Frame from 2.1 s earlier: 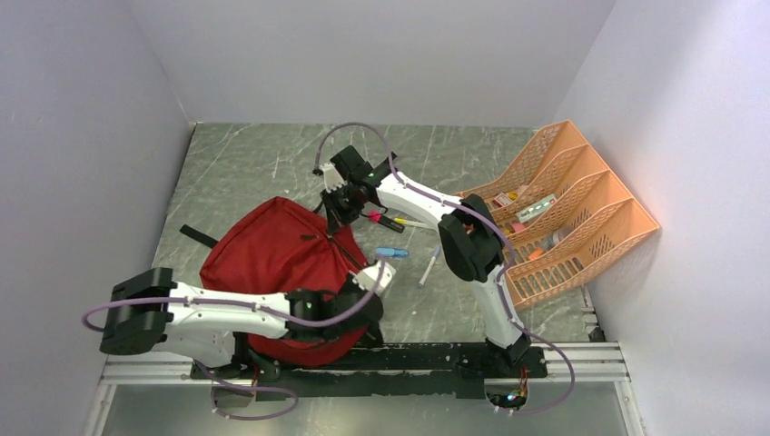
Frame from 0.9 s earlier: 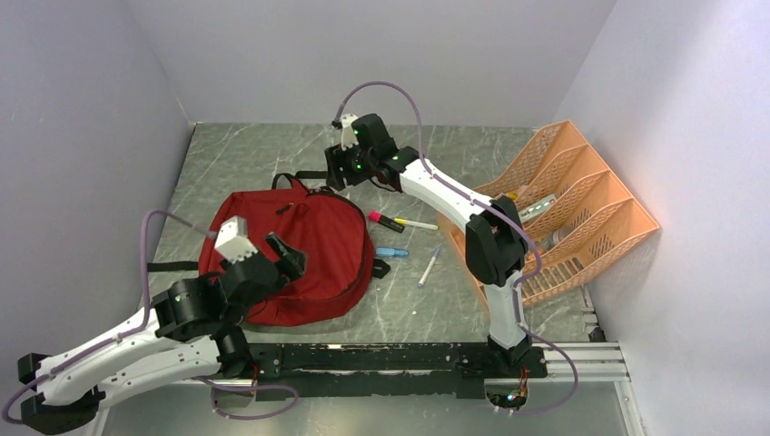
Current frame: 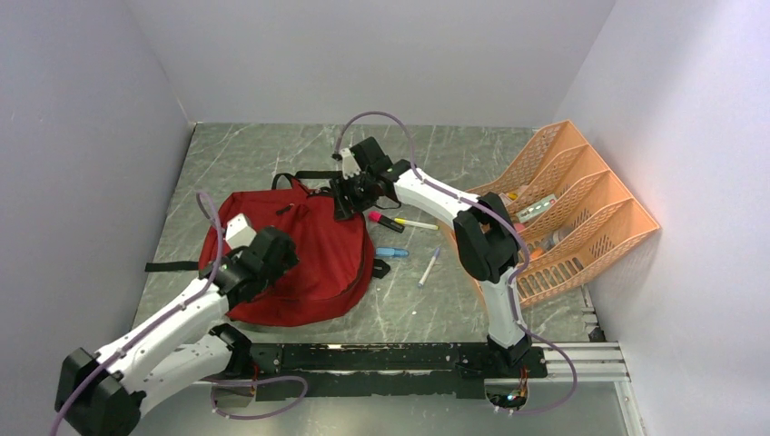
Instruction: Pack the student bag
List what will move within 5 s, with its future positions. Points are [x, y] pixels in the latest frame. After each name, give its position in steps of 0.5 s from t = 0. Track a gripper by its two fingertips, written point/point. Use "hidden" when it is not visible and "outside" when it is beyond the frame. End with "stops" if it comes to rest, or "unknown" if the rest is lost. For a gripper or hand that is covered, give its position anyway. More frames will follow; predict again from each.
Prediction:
robot's left gripper: [262, 276]/[290, 256] [253, 234]/[285, 217] [265, 217]/[290, 200] [280, 220]/[293, 203] [282, 224]/[295, 207] [285, 215]/[286, 213] [277, 205]/[277, 205] [272, 217]/[273, 217] [269, 232]/[269, 232] [265, 250]/[265, 250] [261, 260]/[261, 260]
robot's right gripper: [336, 219]/[348, 213] [344, 228]/[359, 221] [335, 207]/[351, 201] [316, 226]/[329, 222] [322, 231]/[335, 227] [322, 234]/[334, 230] [323, 236]/[335, 231] [312, 227]/[329, 220] [300, 225]/[308, 212] [290, 217]/[293, 204] [291, 213]/[291, 213]

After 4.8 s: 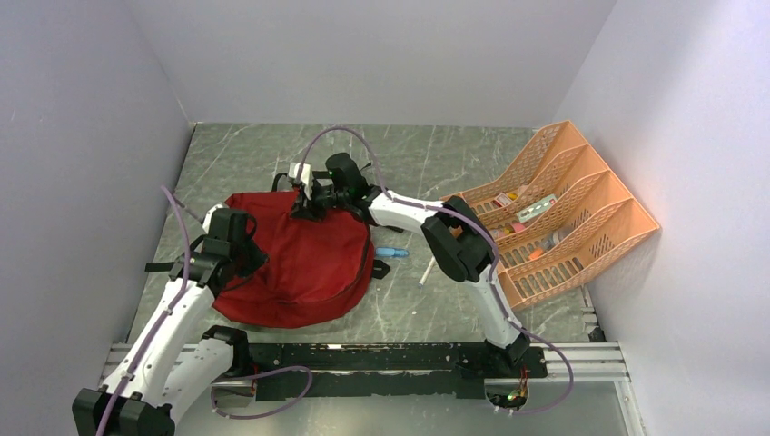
robot's left gripper: [263, 259]/[264, 259] [259, 266]/[259, 265] [256, 271]/[256, 271] [253, 273]/[255, 271] [243, 251]/[271, 237] [271, 240]/[302, 231] [311, 251]/[344, 253] [317, 263]/[349, 267] [309, 249]/[344, 254] [271, 224]/[307, 222] [256, 228]/[290, 228]
robot's right gripper: [289, 216]/[290, 211] [296, 208]/[296, 208] [308, 201]/[308, 201] [313, 198]/[314, 196] [337, 186]/[347, 181] [366, 220]/[377, 217] [373, 231]/[385, 228] [380, 231]/[392, 229] [382, 229]/[395, 227] [385, 232]/[397, 230] [388, 236]/[400, 234]

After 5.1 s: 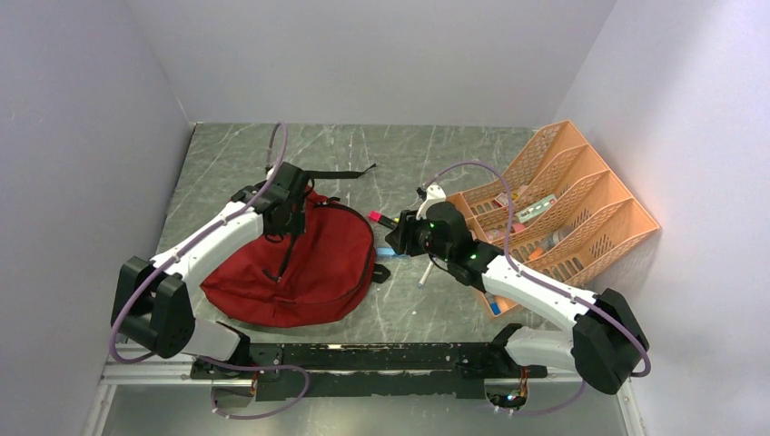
robot's left gripper: [257, 229]/[291, 229] [263, 233]/[296, 237] [264, 222]/[291, 228] [264, 218]/[277, 221] [263, 234]/[275, 237] [272, 227]/[272, 227] [269, 218]/[269, 218] stops
robot's right gripper: [388, 237]/[400, 235] [384, 240]/[397, 238] [384, 241]/[396, 239] [383, 243]/[395, 241] [383, 243]/[395, 241] [383, 243]/[395, 241] [389, 240]/[402, 240] [411, 241]/[427, 244] [430, 253]/[447, 259] [426, 260]/[441, 264] [431, 264]/[433, 265]

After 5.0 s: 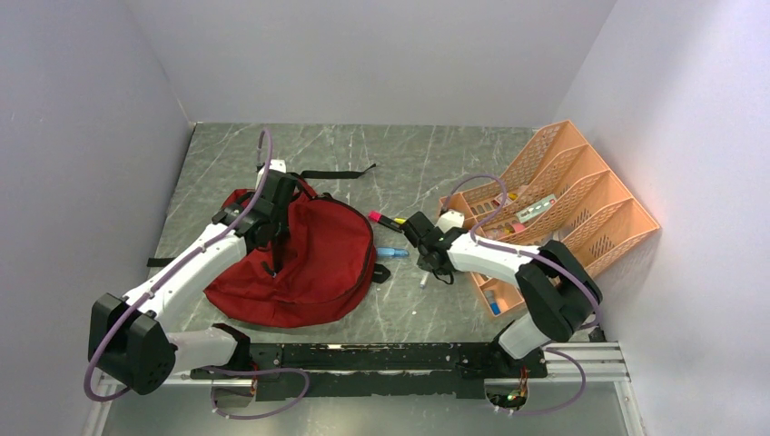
white pen with lavender cap: [430, 266] [413, 241] [303, 250] [281, 255] [273, 244] stops
robot's right gripper: [431, 264]/[433, 265] [417, 240]/[417, 240] [306, 245]/[306, 245] [283, 253]/[284, 253] [277, 229]/[277, 229] [275, 230]/[283, 230] [334, 218]/[343, 217] [395, 218]/[410, 214] [382, 252]/[399, 236] [382, 260]/[393, 246] [389, 259]/[397, 249]

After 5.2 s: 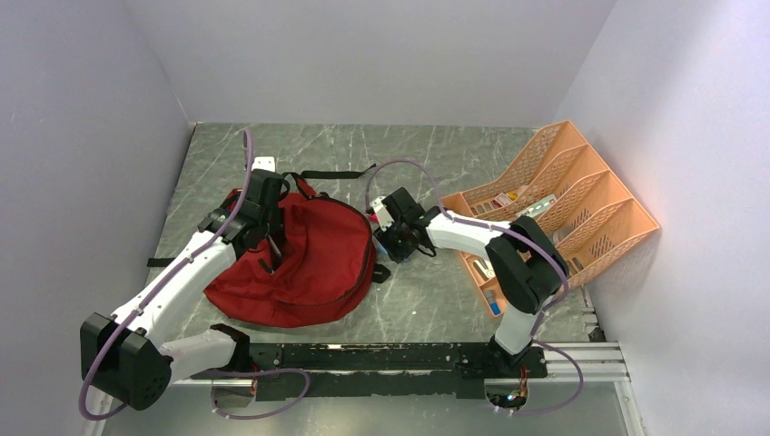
blue highlighter: [392, 252] [397, 253] [400, 253] [401, 243] [347, 235] [297, 236] [279, 238] [276, 240] hidden hidden hidden
robot's right gripper: [392, 258]/[399, 251] [402, 267]/[416, 256] [390, 255]/[401, 247] [398, 242]/[405, 238] [344, 219]/[351, 218] [289, 230]/[296, 231] [273, 228]/[280, 230] [271, 229]/[280, 230] [286, 228]/[296, 229] [366, 191]/[381, 189] [393, 208]/[410, 200]

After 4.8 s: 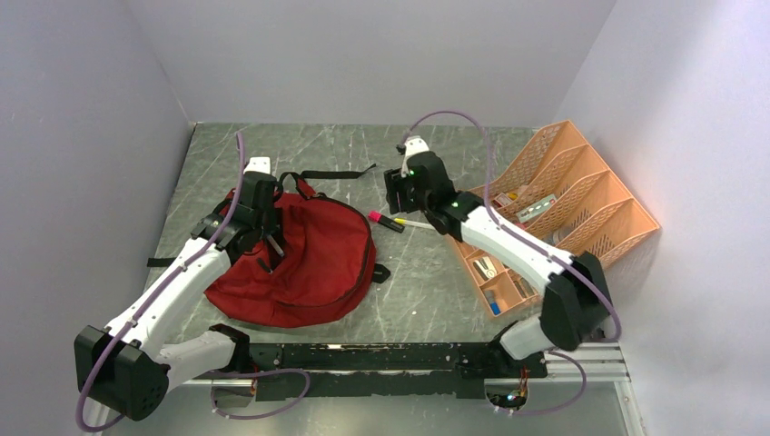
black highlighter with pink cap: [386, 222] [386, 222] [386, 222] [387, 222] [389, 225] [391, 190] [324, 224] [287, 235] [278, 238] hidden hidden
robot's right gripper: [389, 197]/[409, 191] [389, 215]/[402, 207] [381, 218]/[391, 210] [378, 224]/[387, 216] [381, 222]/[387, 218] [385, 186]/[394, 183] [320, 215]/[328, 215] [281, 228]/[288, 229] [271, 227]/[279, 227] [271, 229]/[280, 230] [279, 227]/[290, 227]

